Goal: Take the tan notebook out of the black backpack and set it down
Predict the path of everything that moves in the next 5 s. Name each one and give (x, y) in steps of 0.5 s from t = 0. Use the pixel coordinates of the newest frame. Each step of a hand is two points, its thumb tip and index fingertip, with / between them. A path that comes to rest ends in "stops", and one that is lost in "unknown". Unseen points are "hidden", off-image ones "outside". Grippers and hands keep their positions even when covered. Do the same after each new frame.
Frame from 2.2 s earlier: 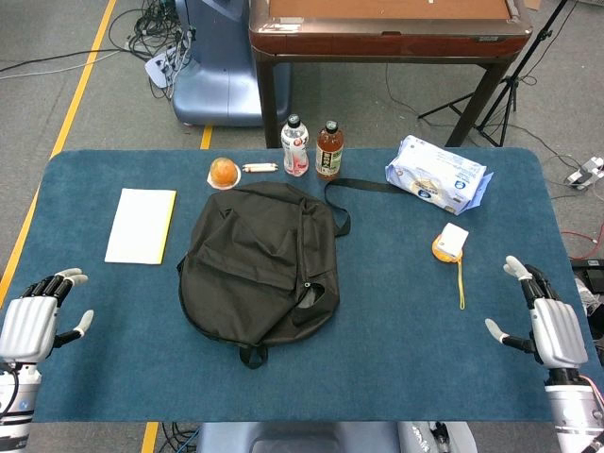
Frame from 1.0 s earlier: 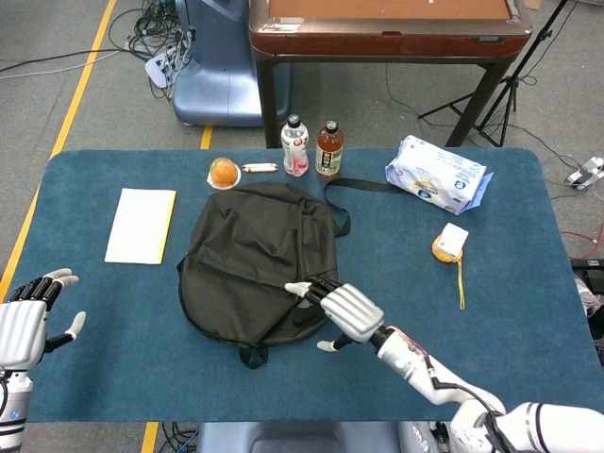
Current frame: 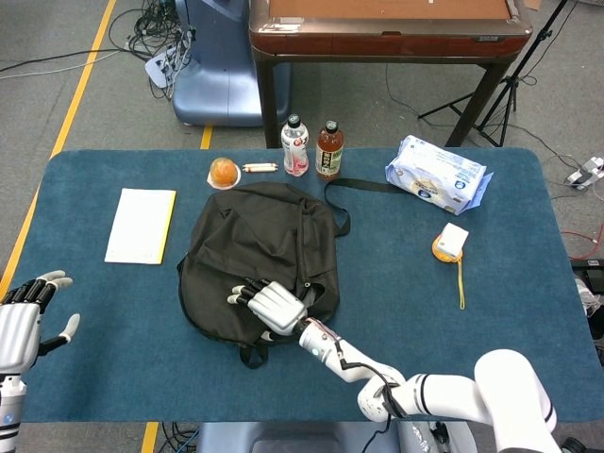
left robot hand: (76, 316)/(71, 281) (79, 313)/(75, 283) (117, 312)/(114, 297) (181, 319)/(181, 304) (212, 317)/(214, 302) (227, 315)/(233, 292) (232, 318)/(244, 282) (236, 320)/(250, 279) (238, 319)/(252, 276) (238, 316)/(252, 274) (237, 310)/(246, 274)
right robot hand: (263, 336)/(229, 300) (249, 304)/(242, 284) (250, 269)/(248, 253) (248, 258)/(249, 244) (251, 252)/(252, 239) (253, 249)/(255, 236) (255, 250)/(257, 237) (255, 252)/(258, 240) (254, 254)/(257, 243) stops

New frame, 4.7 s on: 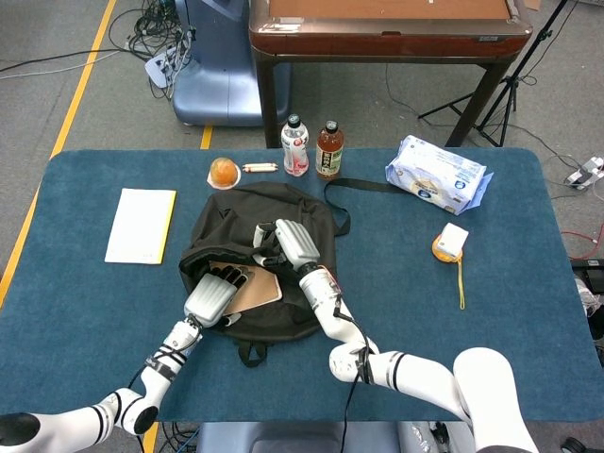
tan spiral notebook: (243, 281) (240, 276) (235, 266) (230, 258) (222, 254) (203, 252) (176, 239) (154, 221) (135, 208) (134, 208) (150, 210)
left robot hand: (239, 315)/(252, 274) (234, 305)/(242, 272) (227, 287)/(231, 263) (221, 274)/(224, 255) (209, 272)/(208, 253) (179, 266)/(174, 249) (149, 247)/(141, 231) (126, 224)/(115, 207) (107, 206)/(96, 189) (113, 204)/(102, 187) (139, 206)/(130, 189)
right robot hand: (254, 256)/(256, 244) (254, 257)/(256, 245) (254, 255)/(256, 243) (254, 253)/(256, 241) (258, 251)/(260, 238) (259, 250)/(261, 240) (260, 253)/(262, 242) (258, 269)/(262, 255) (260, 282)/(260, 269) (255, 309)/(236, 263) (298, 292)/(280, 229)

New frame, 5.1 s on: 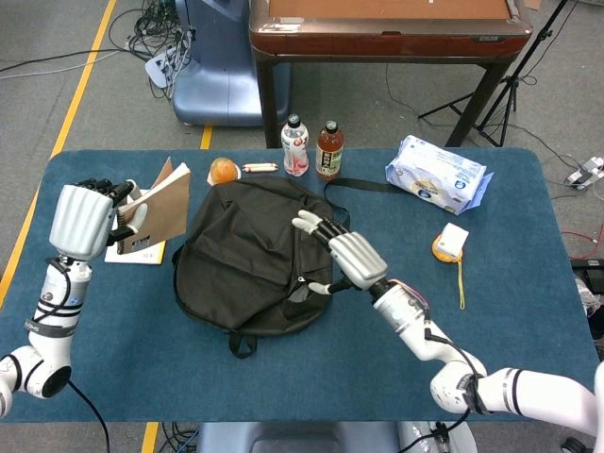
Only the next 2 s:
tan spiral notebook: (153, 210) (173, 223) (175, 262) (176, 277) (176, 277)
left robot hand: (144, 206)/(136, 189) (168, 229)/(164, 211) (197, 267)/(193, 224) (160, 274)/(152, 221) (99, 288)/(85, 240)
right robot hand: (310, 286)/(293, 222) (357, 271)/(351, 201) (390, 271)/(390, 200) (432, 275)/(436, 218) (475, 292)/(483, 246)

